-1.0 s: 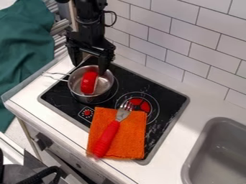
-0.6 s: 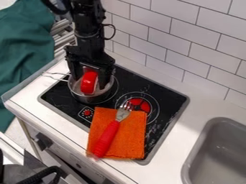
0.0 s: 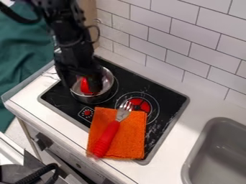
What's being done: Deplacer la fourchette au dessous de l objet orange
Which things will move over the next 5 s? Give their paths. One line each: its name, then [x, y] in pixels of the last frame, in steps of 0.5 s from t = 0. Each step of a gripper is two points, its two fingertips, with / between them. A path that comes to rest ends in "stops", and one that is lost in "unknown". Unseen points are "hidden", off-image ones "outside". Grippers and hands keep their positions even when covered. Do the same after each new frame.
black robot gripper: [68, 87]/[96, 94] [71, 113]/[99, 125] [81, 126]/[111, 138] [93, 133]/[124, 143] [96, 136]/[127, 145] [98, 137]/[128, 147] [99, 137]/[127, 147] [101, 137]/[123, 145] [102, 136]/[119, 142] [102, 137]/[116, 142] [101, 138]/[115, 142]

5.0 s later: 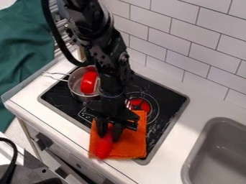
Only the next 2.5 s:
fork with red handle: [112, 131] [119, 106] [143, 96] [154, 90] [157, 90] [157, 91]
black robot gripper: [101, 138]/[115, 142] [109, 112]/[123, 116] [135, 99]/[148, 104] [145, 93]/[159, 98] [148, 93]/[161, 99] [143, 87]/[165, 96]

